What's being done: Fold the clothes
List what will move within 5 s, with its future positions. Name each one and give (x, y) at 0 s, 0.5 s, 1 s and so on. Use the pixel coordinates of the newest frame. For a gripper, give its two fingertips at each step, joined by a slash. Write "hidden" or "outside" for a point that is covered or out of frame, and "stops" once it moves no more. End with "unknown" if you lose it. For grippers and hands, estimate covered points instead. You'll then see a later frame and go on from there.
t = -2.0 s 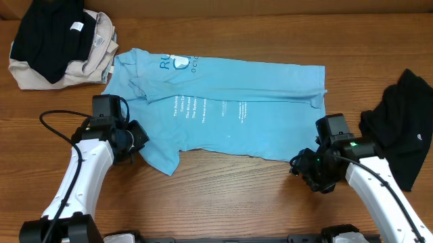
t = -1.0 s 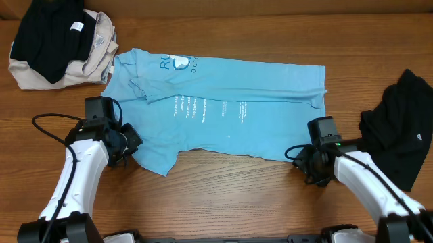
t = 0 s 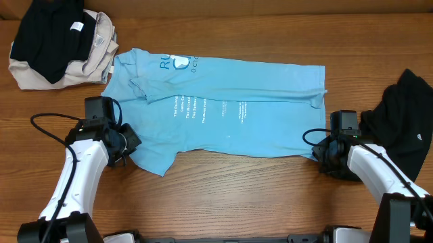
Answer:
robot's left gripper: (130, 146)/(130, 146) (124, 136)/(124, 136) (115, 135)/(115, 135) (111, 105)/(111, 105) (128, 76)/(129, 75) (132, 85)/(160, 76) (126, 85)/(156, 80) (122, 87)/(153, 83) stops
robot's right gripper: (320, 156)/(328, 165) (325, 157)/(325, 158) (337, 162)/(338, 163) (333, 142)/(333, 142) (325, 116)/(325, 116) (315, 113)/(335, 126) (312, 120)/(336, 130) (315, 124)/(325, 128) (314, 120)/(334, 128) (311, 118)/(335, 128) (309, 120)/(335, 130)

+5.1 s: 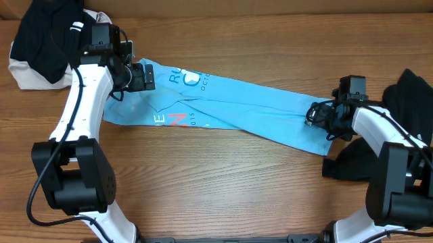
light blue printed t-shirt: (214, 107) (214, 107) (215, 107) (216, 107) (218, 107) (219, 108) (219, 108) (216, 107) (211, 106) (205, 105) (203, 105)
robot's left gripper: (121, 86)/(152, 82) (124, 91)/(154, 85) (125, 96)/(155, 90) (125, 99)/(156, 93) (125, 99)/(156, 92) (125, 99)/(156, 92) (125, 99)/(156, 93) (121, 97)/(152, 91) (115, 96)/(146, 89) stops
robot's right gripper: (308, 120)/(335, 131) (307, 119)/(335, 131) (307, 119)/(335, 131) (311, 121)/(338, 131) (315, 117)/(343, 128) (317, 125)/(341, 134) (324, 129)/(335, 135) (341, 128)/(344, 129) (327, 105)/(330, 106) (257, 93)/(260, 93) (214, 97)/(236, 98)

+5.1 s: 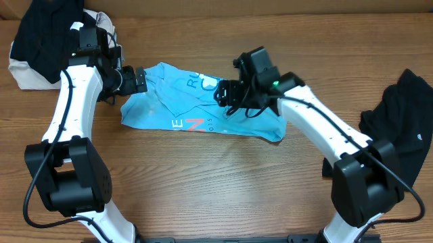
robot's left gripper: (115, 93)/(145, 86) (116, 92)/(146, 84) (116, 92)/(146, 85) (116, 91)/(146, 83) (116, 89)/(146, 82) (116, 89)/(146, 82) (121, 91)/(151, 89) (135, 92)/(160, 96) (129, 92)/(155, 96) (146, 91)/(167, 96) (169, 99)/(169, 99)
robot's right gripper: (218, 96)/(241, 98) (244, 105)/(272, 103) (246, 109)/(271, 99) (247, 116)/(253, 114) (226, 103)/(226, 103) (208, 121)/(233, 115) (244, 91)/(271, 93) (277, 94)/(305, 100) (278, 94)/(308, 100) (279, 94)/(308, 100) (282, 93)/(303, 97)

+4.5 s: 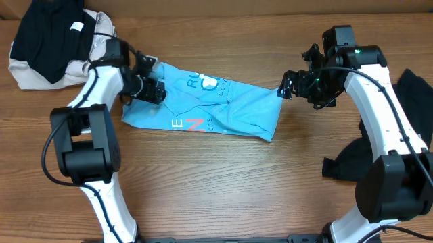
light blue printed t-shirt: (202, 105) (204, 105) (209, 105) (217, 106) (225, 106) (227, 106) (227, 106) (228, 107) (236, 110) stops
robot's left gripper: (146, 91)/(167, 96) (169, 99)/(169, 99) (156, 83)/(156, 83) (197, 86)/(198, 86) (232, 83)/(255, 98) (200, 42)/(234, 53) (136, 34)/(172, 32) (136, 43)/(171, 42) (136, 43)/(171, 41) (136, 40)/(171, 39) (136, 37)/(171, 37)
robot's right gripper: (279, 94)/(308, 100) (282, 93)/(303, 97) (259, 101)/(259, 101) (268, 99)/(268, 99) (304, 92)/(309, 95) (287, 89)/(299, 94) (217, 99)/(246, 99) (238, 110)/(243, 110) (264, 118)/(287, 125) (251, 108)/(280, 110) (234, 117)/(255, 112)

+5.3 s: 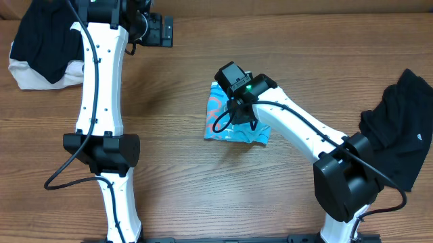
light blue printed t-shirt: (238, 112) (242, 112) (245, 114) (245, 115) (236, 106) (220, 92) (210, 90) (208, 90) (208, 90) (206, 89) (202, 87)
robot's left gripper: (136, 38)/(171, 38) (136, 40)/(171, 40) (156, 62)/(188, 64) (215, 92)/(241, 103) (215, 115)/(237, 131) (178, 83)/(201, 101) (189, 71)/(212, 92) (216, 79)/(238, 98) (216, 88)/(237, 106) (216, 90)/(231, 104) (215, 94)/(216, 95)
robot's right gripper: (247, 113)/(252, 112) (286, 122)/(286, 122) (272, 142)/(295, 145) (296, 110)/(329, 122) (301, 107)/(333, 119) (301, 106)/(333, 118) (301, 104)/(333, 117) stops

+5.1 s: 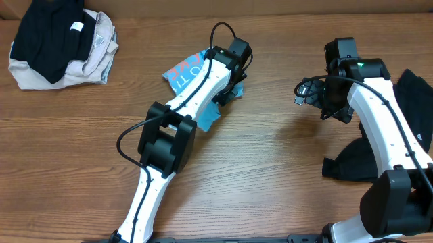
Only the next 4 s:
light blue printed t-shirt: (202, 87) (167, 64) (116, 38) (35, 21) (16, 12) (29, 22) (42, 32) (49, 37) (53, 41)
robot's left gripper: (212, 95)/(213, 96) (181, 64)/(182, 65) (110, 31)/(112, 32) outside outside (30, 17)/(55, 17) (93, 25)/(124, 25) outside outside
robot's right gripper: (300, 101)/(332, 114) (300, 103)/(332, 115) (300, 103)/(333, 116) (299, 103)/(331, 116) (300, 106)/(332, 119) (300, 106)/(332, 119) (299, 103)/(331, 114) (316, 64)/(355, 74) (337, 67)/(382, 78)

